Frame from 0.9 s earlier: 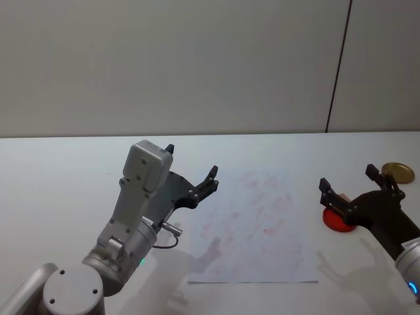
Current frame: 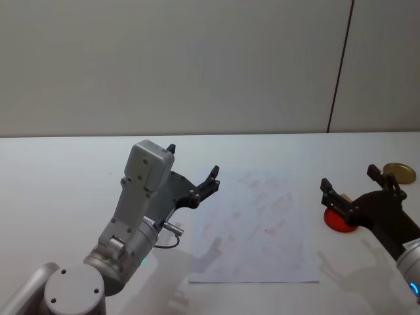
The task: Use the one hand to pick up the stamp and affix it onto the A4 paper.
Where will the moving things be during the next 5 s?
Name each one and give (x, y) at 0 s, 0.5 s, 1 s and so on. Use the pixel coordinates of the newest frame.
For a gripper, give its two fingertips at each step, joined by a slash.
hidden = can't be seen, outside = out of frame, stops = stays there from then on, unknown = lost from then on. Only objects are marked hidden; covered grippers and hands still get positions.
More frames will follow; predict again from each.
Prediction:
wooden block stamp: (346, 208) (346, 208) (346, 208) (346, 208) (346, 208) (346, 208) (346, 208) (345, 208) (339, 196) (312, 197) (295, 206)
robot's right gripper: (322, 185)/(366, 171) (340, 181)/(383, 169) (359, 188)/(401, 180) (345, 198)/(384, 189) (329, 204)/(366, 193) (324, 211)/(360, 200) (328, 211)/(352, 204) (337, 209)/(346, 207) (335, 200)/(343, 197) (307, 196)/(315, 192) (281, 215)/(289, 211)

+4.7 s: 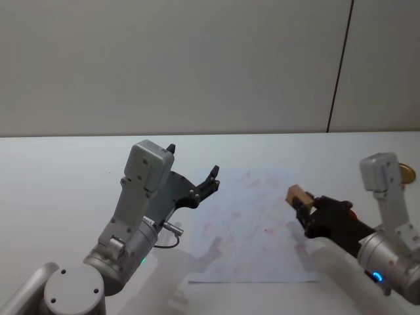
wooden block stamp: (299, 198) (292, 212) (284, 225) (278, 237) (277, 241) (279, 237) (291, 218) (309, 200) (330, 197) (342, 200) (345, 205)
robot's right gripper: (294, 203)/(302, 199) (277, 222)/(285, 217) (274, 233)/(281, 227) (273, 242)/(280, 236) (273, 245)/(281, 239) (274, 247)/(281, 241) (282, 228)/(289, 224) (304, 202)/(312, 198) (324, 200)/(332, 196) (336, 203)/(344, 200) (337, 207)/(345, 204)

